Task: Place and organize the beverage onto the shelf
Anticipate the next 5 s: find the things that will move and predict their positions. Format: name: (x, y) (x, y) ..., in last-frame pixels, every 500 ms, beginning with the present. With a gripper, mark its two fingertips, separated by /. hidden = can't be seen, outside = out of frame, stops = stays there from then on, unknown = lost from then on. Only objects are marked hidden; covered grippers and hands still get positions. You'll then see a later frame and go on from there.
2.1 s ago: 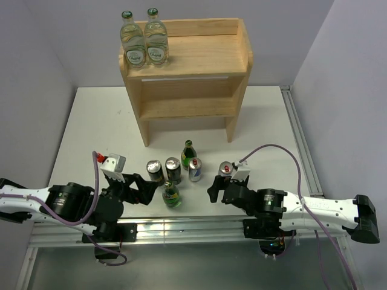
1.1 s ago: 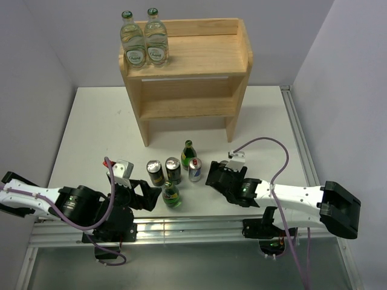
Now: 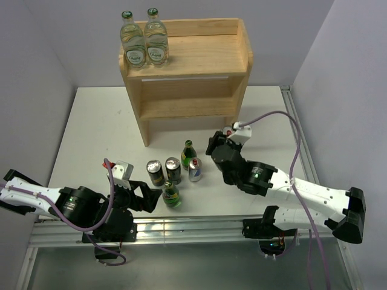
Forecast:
blue and silver can: (226, 139) (225, 110) (224, 95) (221, 91) stops
blue and silver can: (195, 170) (195, 170) (195, 170) (195, 170) (195, 170) (195, 170) (195, 170) (195, 170) (197, 168) (206, 153) (213, 125)
robot's right gripper: (212, 138)/(225, 140) (215, 107)/(229, 110) (216, 99)/(229, 102) (210, 94)/(230, 100) (209, 101)/(230, 106) (205, 121)/(227, 122) (196, 184)/(214, 177) (186, 182)/(204, 177) (188, 170)/(199, 168) (197, 162)/(210, 161) (195, 113)/(209, 113)

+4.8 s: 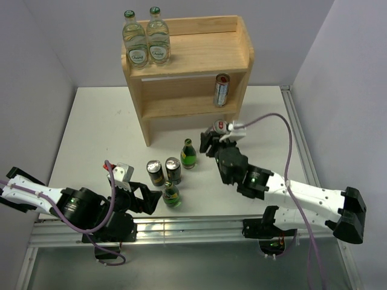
blue and silver can: (215, 133) (209, 111) (203, 91) (205, 89) stops
robot's left gripper: (140, 184)/(161, 191) (140, 184)/(162, 191) (140, 184)/(162, 191) (140, 184)/(162, 191) (140, 183)/(162, 191) (161, 190)/(183, 203) (166, 198)/(188, 206) (164, 191)/(185, 194) (163, 183)/(184, 182) (164, 180)/(180, 179) (170, 172)/(188, 173)
robot's right gripper: (202, 133)/(216, 133) (191, 101)/(205, 100) (196, 95)/(210, 95) (196, 92)/(216, 94) (191, 103)/(212, 102) (202, 115)/(224, 115) (221, 135)/(241, 136) (223, 144)/(243, 145) (221, 147)/(241, 148) stops

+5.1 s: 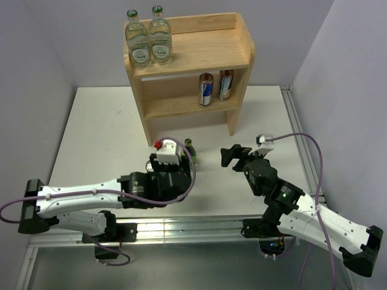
blue and silver can: (206, 89) (206, 89) (206, 89) (206, 89) (206, 89) (203, 87) (202, 87) (201, 85) stops
wooden shelf: (189, 72) (189, 72) (189, 72) (189, 72) (189, 72) (186, 70) (186, 69) (184, 67) stops
clear glass bottle: (137, 40) (137, 40) (137, 40) (137, 40) (137, 39) (134, 34) (134, 33) (132, 30) (132, 28) (132, 26) (133, 23)
clear glass bottle: (160, 36) (160, 36) (160, 36) (160, 36) (160, 35) (157, 32) (157, 31) (155, 28) (155, 27) (155, 25) (155, 23)
robot's left gripper: (169, 162)/(188, 163) (146, 115)/(165, 113) (146, 105)/(164, 103) (149, 103)/(166, 100) (147, 100)/(164, 96) (143, 97)/(159, 90) (140, 96)/(156, 88) (138, 92)/(153, 83) (137, 93)/(156, 81) (140, 88)/(160, 78) (146, 85)/(166, 79)
robot's right gripper: (222, 149)/(242, 150) (223, 149)/(242, 151) (225, 150)/(244, 152) (226, 151)/(245, 154) (226, 153)/(244, 156) (225, 155)/(243, 157) stops

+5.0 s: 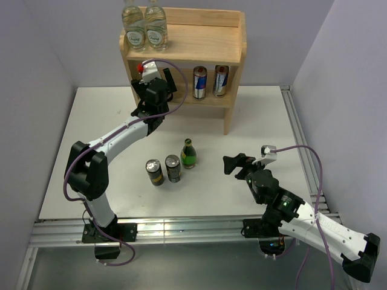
green glass bottle: (188, 155) (188, 155) (188, 155) (188, 155) (188, 155) (188, 155) (188, 154) (190, 149) (189, 138) (176, 89) (173, 84)
robot's left gripper: (146, 85)/(166, 79) (147, 82)/(168, 78) (148, 83)/(170, 83) (147, 89)/(168, 91) (143, 93)/(165, 95) (142, 116)/(165, 118) (137, 135)/(160, 136) (124, 137)/(149, 137) (124, 141)/(148, 141) stops
robot's right gripper: (224, 157)/(242, 159) (225, 157)/(242, 159) (225, 157)/(243, 159) (225, 157)/(243, 160) (214, 164)/(231, 162) (190, 168)/(208, 163) (181, 159)/(199, 155) (181, 152)/(195, 149) (180, 143)/(195, 139) (167, 86)/(185, 84) (168, 87)/(185, 85)

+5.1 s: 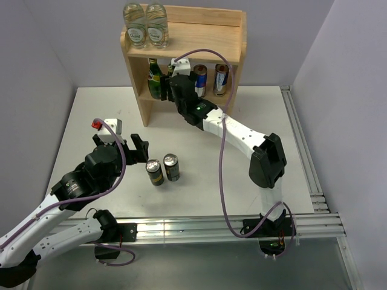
green glass bottle: (156, 80) (151, 77) (150, 76) (150, 76) stops
robot's left gripper: (123, 142)/(147, 142) (123, 142)/(147, 142) (123, 143)/(147, 143) (123, 143)/(147, 143) (124, 143)/(147, 143) (124, 143)/(148, 143) (124, 143)/(148, 143) (124, 143)/(148, 143) (135, 148)/(159, 150) (149, 175)/(171, 176) (145, 188)/(167, 184)
robot's right gripper: (165, 86)/(182, 84) (158, 82)/(176, 80) (160, 81)/(177, 80) (162, 80)/(180, 80) (162, 78)/(180, 79) (161, 80)/(181, 80) (158, 89)/(178, 87) (158, 92)/(178, 89) (168, 116)/(190, 110) (183, 161)/(202, 153) (179, 181)/(197, 174)

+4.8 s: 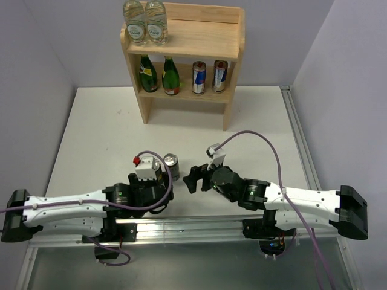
black and yellow can: (172, 167) (172, 167) (172, 166) (174, 160) (187, 107) (225, 33) (227, 27) stops
black and yellow can: (155, 172) (154, 171) (152, 168) (149, 165) (150, 156) (151, 152) (145, 163) (146, 164) (146, 158) (157, 118) (173, 58)
robot's left gripper: (149, 186)/(171, 185) (142, 181)/(163, 177) (140, 166)/(160, 161) (143, 164)/(156, 161) (143, 157)/(157, 155) (145, 145)/(160, 143) (137, 157)/(151, 155) (139, 158)/(153, 157) (139, 155)/(153, 153) (148, 114)/(164, 114) (171, 41)/(189, 42)
robot's right gripper: (183, 178)/(201, 170) (172, 182)/(190, 175) (165, 170)/(183, 164) (166, 164)/(178, 160) (175, 121)/(190, 117) (217, 27)/(237, 29) (217, 31)/(234, 33) (218, 31)/(238, 33) (216, 30)/(242, 34) (227, 43)/(254, 47) (232, 99)/(254, 103)

